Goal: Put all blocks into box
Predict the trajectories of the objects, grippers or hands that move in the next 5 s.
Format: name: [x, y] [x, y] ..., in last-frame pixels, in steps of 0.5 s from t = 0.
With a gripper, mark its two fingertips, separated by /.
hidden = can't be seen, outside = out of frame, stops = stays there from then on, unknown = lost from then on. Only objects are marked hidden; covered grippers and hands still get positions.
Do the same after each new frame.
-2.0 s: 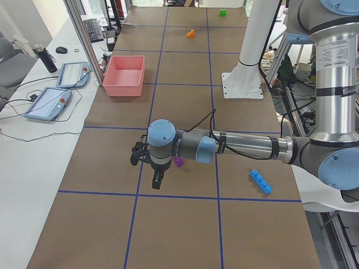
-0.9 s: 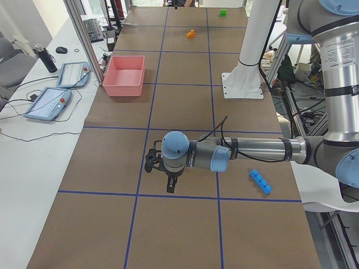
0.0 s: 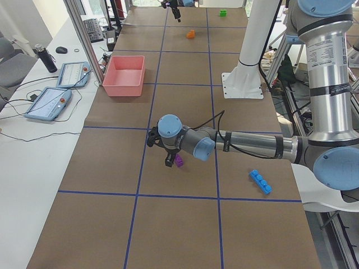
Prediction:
purple block: [177, 159] [177, 159] [177, 159] [177, 159] [177, 159] [177, 159] [177, 159] [176, 150] [168, 131] [152, 104] [136, 77]
orange block: [191, 34] [191, 34] [191, 34] [191, 34] [180, 38] [160, 45] [140, 52] [133, 58] [131, 64] [133, 70] [134, 76]
robot's left gripper: [172, 163]/[178, 146] [171, 158]/[177, 142] [171, 157]/[177, 141] [166, 152]/[173, 137] [166, 150]/[177, 140] [171, 159]/[183, 150] [173, 162]/[185, 154] [176, 157]/[180, 154] [166, 133]/[170, 129] [150, 99]/[153, 95] [135, 73]/[137, 70]
robot's right gripper: [180, 21]/[177, 18] [185, 31]/[183, 27] [191, 35]/[188, 31] [192, 34]/[191, 32] [183, 36]/[183, 34] [157, 42]/[158, 40] [140, 51]/[142, 49] [133, 58]/[135, 56] [129, 62]/[132, 59] [125, 57]/[131, 52] [125, 48]/[130, 42]

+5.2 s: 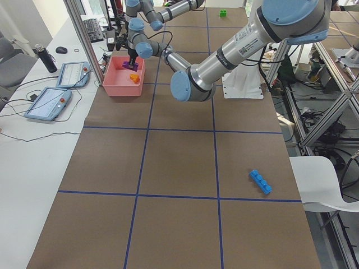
purple block: [130, 66] [132, 76] [134, 83] stops
small blue block: hidden hidden hidden hidden hidden hidden hidden hidden [127, 50] [124, 61] [121, 72]
robot's left gripper: [132, 69]/[133, 66] [131, 72]/[133, 63] [132, 71]/[133, 61] [136, 76]/[137, 65] [137, 76]/[138, 66] [136, 76]/[138, 65] [137, 76]/[138, 65] [137, 76]/[139, 65] [137, 76]/[139, 65] [148, 94]/[150, 82] [165, 113]/[168, 101]
robot's right gripper: [127, 46]/[131, 40] [127, 45]/[135, 42] [127, 46]/[137, 46] [127, 52]/[138, 52] [128, 54]/[140, 55] [128, 59]/[139, 60] [129, 60]/[140, 61] [131, 61]/[136, 62] [125, 51]/[130, 52] [117, 47]/[122, 47] [121, 60]/[127, 60]

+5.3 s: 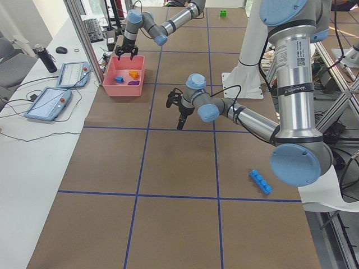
long blue block: [260, 182] [260, 182] [260, 182] [260, 182] [259, 178] [257, 172] [249, 160] [218, 126] [189, 98] [161, 72] [137, 63]
robot's left gripper: [178, 128]/[183, 116] [204, 154]/[212, 143] [230, 169]/[242, 160] [247, 176]/[258, 167] [253, 180]/[264, 172] [257, 180]/[262, 177] [245, 161]/[248, 157] [213, 126]/[215, 122] [188, 99]/[189, 95] [158, 74]/[160, 70] [131, 62]/[131, 58]
robot's right gripper: [119, 60]/[130, 60] [123, 50]/[134, 49] [128, 42]/[138, 41] [130, 40]/[140, 40] [132, 39]/[141, 39] [136, 36]/[145, 35] [149, 30]/[155, 28] [168, 27]/[170, 24] [188, 21]/[188, 17] [204, 17]/[202, 13] [217, 15]/[215, 11]

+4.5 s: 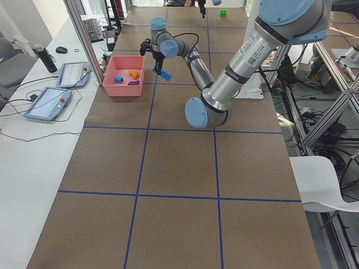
long blue block: [162, 73] [138, 63] [124, 63] [119, 70] [113, 77] [112, 79] stops
green block: [223, 13] [223, 13] [221, 13] [219, 13] [217, 13] [196, 19] [167, 29] [145, 47] [137, 65] [130, 82] [130, 82]
robot's left gripper: [160, 75]/[161, 71] [132, 62]/[132, 58] [120, 63]/[120, 59] [118, 66]/[119, 58] [122, 70]/[123, 60] [132, 90]/[135, 79] [132, 118]/[138, 106] [131, 138]/[139, 125] [132, 142]/[141, 129] [132, 152]/[142, 138] [137, 165]/[147, 150]
robot's right gripper: [204, 17]/[202, 13] [217, 15]/[214, 11] [222, 15]/[220, 11] [224, 16]/[222, 12] [220, 15]/[219, 14] [192, 11]/[191, 10] [162, 25]/[163, 23] [138, 49]/[140, 47] [126, 61]/[131, 58] [128, 44]/[135, 41] [159, 23]/[162, 20]

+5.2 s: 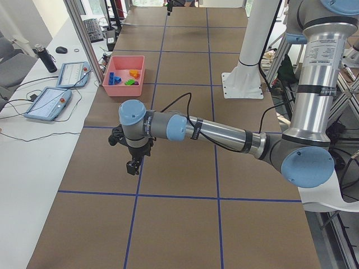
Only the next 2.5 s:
robot's left gripper: [137, 173]/[148, 156] [143, 182]/[153, 164] [146, 184]/[155, 165] [147, 182]/[155, 164] [151, 176]/[160, 158] [159, 178]/[167, 159]
robot's right gripper: [169, 15]/[171, 12] [180, 4]/[180, 0] [183, 1]/outside stops

